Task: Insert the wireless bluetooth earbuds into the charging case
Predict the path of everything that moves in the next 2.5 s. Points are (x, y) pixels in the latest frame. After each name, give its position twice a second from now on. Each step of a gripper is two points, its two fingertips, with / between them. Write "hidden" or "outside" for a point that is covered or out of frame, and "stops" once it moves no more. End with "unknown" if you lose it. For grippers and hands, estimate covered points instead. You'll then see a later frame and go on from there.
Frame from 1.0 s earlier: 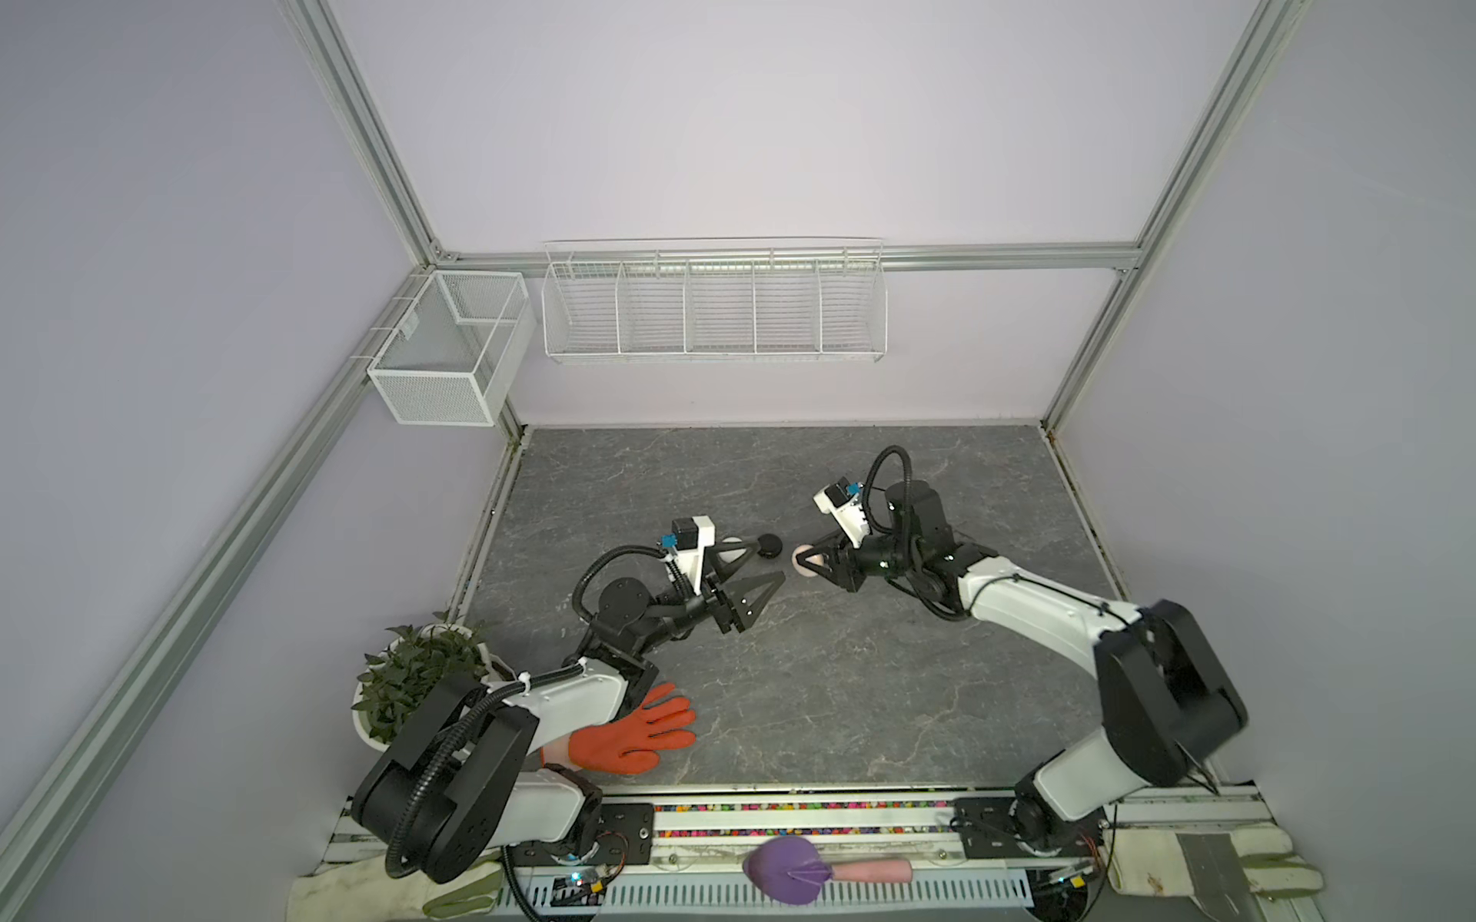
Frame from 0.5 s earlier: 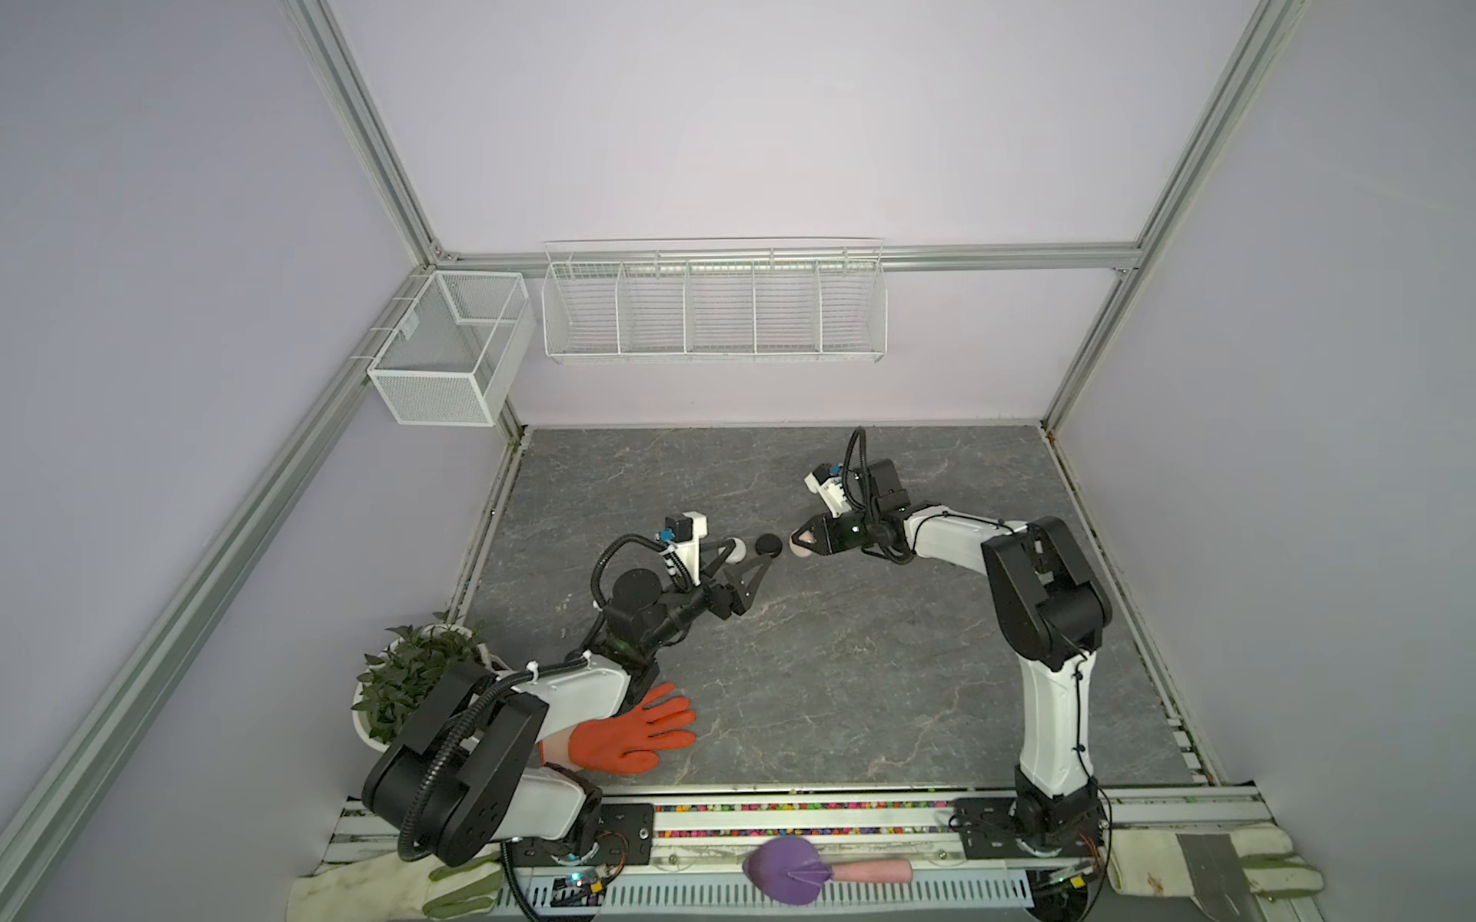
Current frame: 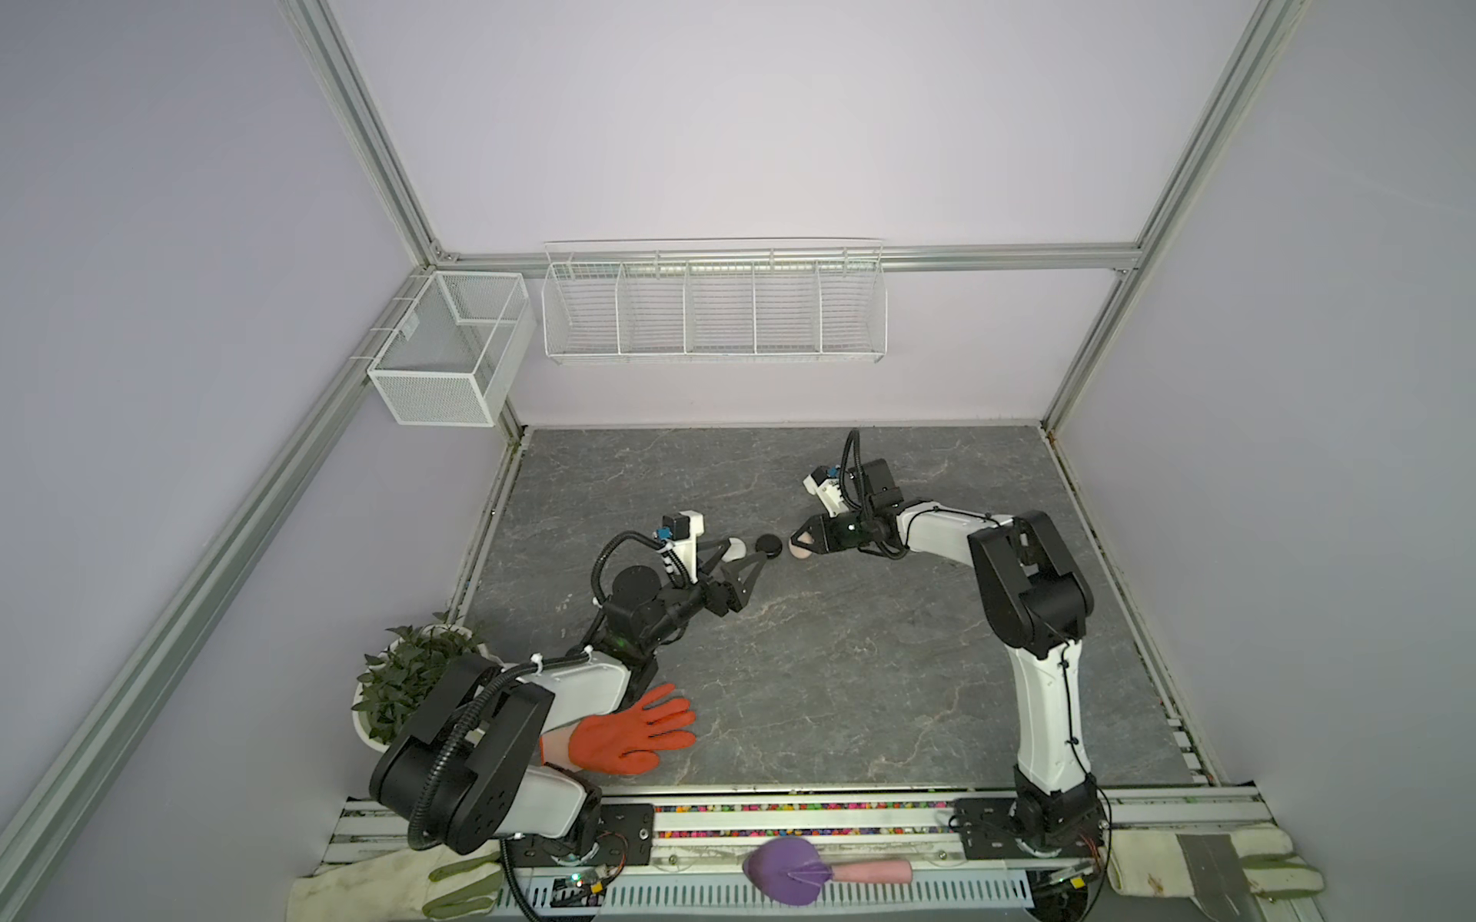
left gripper: (731, 542)/(763, 560) (726, 542)/(761, 558) (697, 539)/(745, 546) (600, 519)/(648, 516) (577, 549)/(618, 549) (581, 539)/(622, 539)
right gripper: (796, 546)/(793, 535) (798, 544)/(793, 532) (807, 544)/(805, 530) (916, 551)/(955, 546) (957, 546)/(999, 546) (964, 544)/(1005, 544)

